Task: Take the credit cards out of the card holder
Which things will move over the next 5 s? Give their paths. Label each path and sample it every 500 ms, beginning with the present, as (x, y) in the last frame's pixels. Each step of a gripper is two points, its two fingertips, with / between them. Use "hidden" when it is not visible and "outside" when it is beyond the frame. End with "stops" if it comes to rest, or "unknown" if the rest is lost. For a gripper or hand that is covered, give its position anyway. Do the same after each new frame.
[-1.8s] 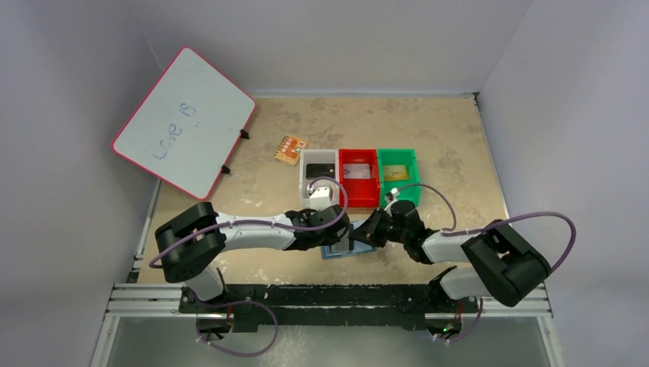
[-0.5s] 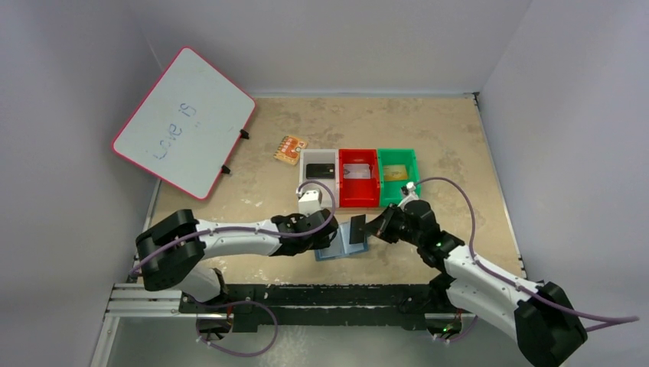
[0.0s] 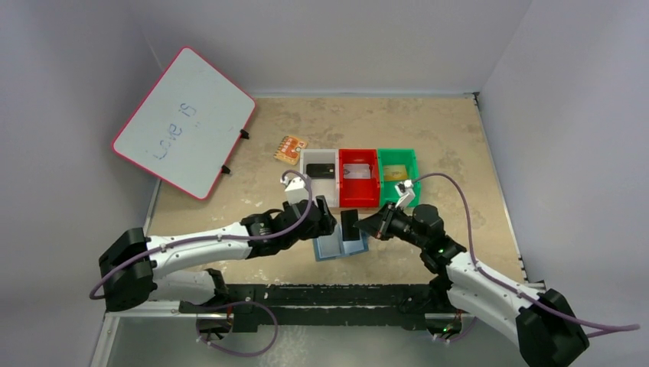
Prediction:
black credit card: (350, 225) (341, 234) (336, 237) (336, 239) (337, 240) (338, 242) (339, 243) (338, 243) (343, 214) (339, 181) (326, 172)
robot's left gripper: (314, 222)/(334, 220) (305, 215)/(322, 212) (318, 214)/(331, 218) (325, 231)/(331, 236) (327, 239)/(328, 240) (330, 237)/(330, 237) (330, 238)/(331, 238) (330, 237)/(330, 238) (259, 178)/(286, 180) (204, 190)/(236, 181) (199, 189)/(234, 179)
robot's right gripper: (355, 223)/(355, 223) (346, 230)/(346, 230) (341, 232)/(341, 232) (339, 236)/(339, 236) (339, 239)/(339, 239) (338, 236)/(337, 234) (339, 238)/(339, 237) (339, 237)/(339, 237) (343, 210)/(343, 210) (346, 171)/(346, 171) (330, 167)/(330, 167)

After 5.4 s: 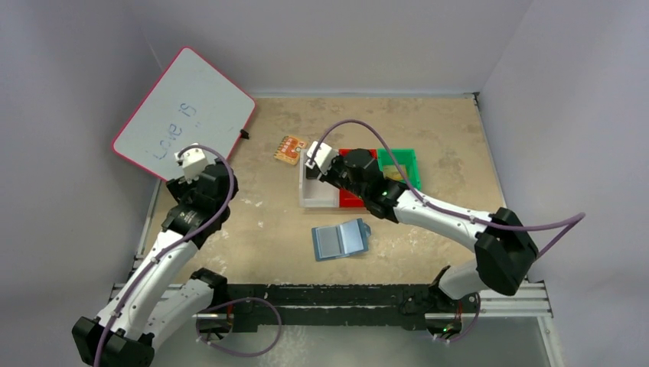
robot's left gripper: (189, 193)/(221, 178) (182, 195)/(213, 179) (176, 197)/(206, 179) (167, 198)/(196, 178) (169, 198)/(199, 178) (171, 197)/(200, 178) (171, 198)/(201, 179) (172, 198)/(201, 180) (173, 198)/(203, 180) (178, 197)/(207, 181) (179, 197)/(208, 181)
robot's right gripper: (323, 163)/(323, 163) (315, 163)/(315, 163) (315, 168)/(315, 168) (316, 168)/(317, 166) (320, 173)/(320, 167) (320, 175)/(320, 165) (318, 172)/(319, 162) (318, 173)/(320, 159) (315, 152)/(326, 137) (318, 218)/(331, 209) (330, 241)/(348, 239)

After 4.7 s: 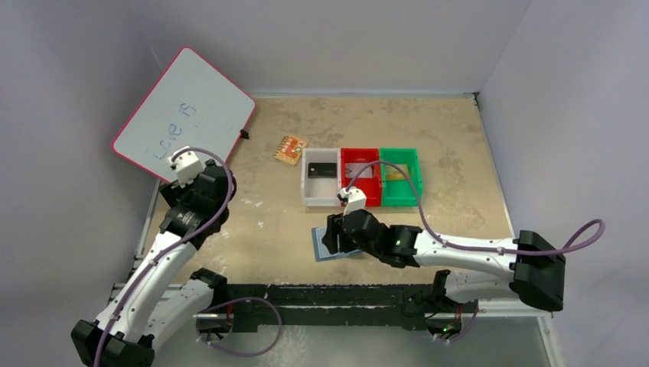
robot's left gripper: (178, 197)/(208, 181) (179, 197)/(209, 181) (178, 197)/(209, 181) (179, 197)/(210, 181) (184, 197)/(215, 182) (251, 194)/(274, 185) (311, 220)/(331, 217) (325, 232)/(346, 228) (339, 230)/(354, 225) (351, 226)/(363, 223) (355, 228)/(368, 224)
robot's right gripper: (323, 238)/(338, 233) (326, 244)/(344, 242) (324, 248)/(342, 245) (326, 247)/(337, 246) (332, 249)/(340, 249) (339, 245)/(346, 247) (339, 243)/(347, 246) (342, 244)/(349, 247) (345, 245)/(352, 248) (352, 240)/(362, 246) (366, 242)/(371, 245)

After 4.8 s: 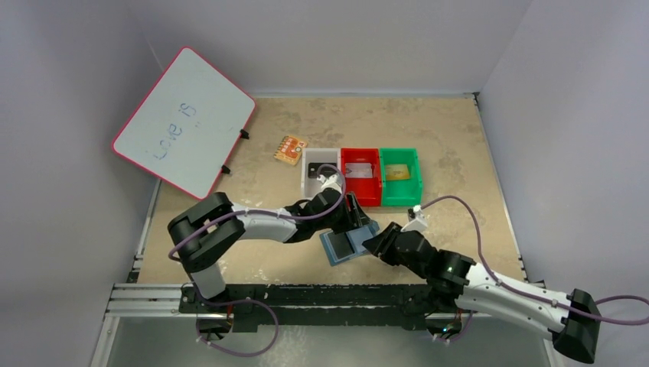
robot's left gripper: (358, 225)/(371, 222) (341, 215)/(357, 210) (303, 224)/(321, 219) (299, 229)/(317, 224) (300, 233)/(318, 227) (303, 232)/(321, 228) (306, 233)/(323, 230) (319, 232)/(331, 231) (326, 238)/(333, 237) stops
robot's right gripper: (364, 243)/(371, 246) (363, 243)/(368, 245) (347, 236)/(355, 237) (343, 246)/(351, 247) (338, 245)/(346, 247) (331, 242)/(338, 243) (343, 236)/(351, 238) (338, 239)/(344, 241) (342, 240)/(347, 242) stops

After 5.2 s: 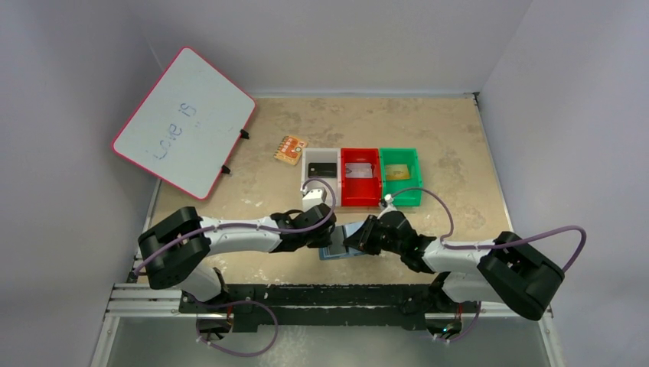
black credit card: (338, 240) (338, 240) (338, 240) (338, 240) (338, 240) (339, 240) (340, 239) (345, 238) (348, 237) (350, 237) (354, 236)
robot's left gripper: (327, 239)/(330, 239) (327, 239)/(329, 239) (327, 239)/(329, 239) (327, 239)/(329, 239) (328, 239)/(329, 239) (329, 238)/(330, 238) (330, 239)/(332, 239) (329, 238)/(332, 238) (327, 237)/(334, 237) (335, 234)/(344, 234) (335, 233)/(341, 233)
robot's right gripper: (344, 241)/(346, 242) (347, 241)/(347, 241) (348, 240)/(348, 240) (346, 239)/(347, 240) (346, 240)/(346, 240) (352, 236)/(352, 236) (349, 237)/(350, 238) (351, 235)/(351, 235) (355, 236)/(355, 236) stops

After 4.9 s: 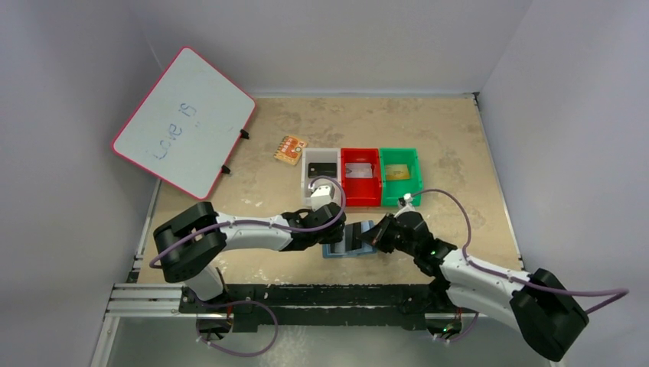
black credit card: (353, 236) (362, 233) (372, 224) (379, 223) (382, 221) (377, 216) (367, 214) (357, 210) (353, 200) (342, 183) (332, 168)
robot's left gripper: (335, 233)/(342, 233) (337, 234)/(343, 234) (346, 237)/(352, 237) (355, 235)/(362, 235) (344, 230)/(353, 230) (306, 204)/(320, 201) (276, 199)/(294, 194) (236, 190)/(265, 182) (207, 188)/(237, 177) (199, 188)/(229, 175) (196, 189)/(225, 175)
robot's right gripper: (359, 236)/(359, 236) (368, 233)/(368, 233) (378, 224)/(378, 224) (387, 224)/(387, 224) (388, 223)/(388, 223) (382, 215)/(382, 215) (372, 215)/(372, 215) (363, 212)/(363, 212) (359, 202)/(359, 202) (350, 183)/(350, 183) (333, 170)/(333, 170)

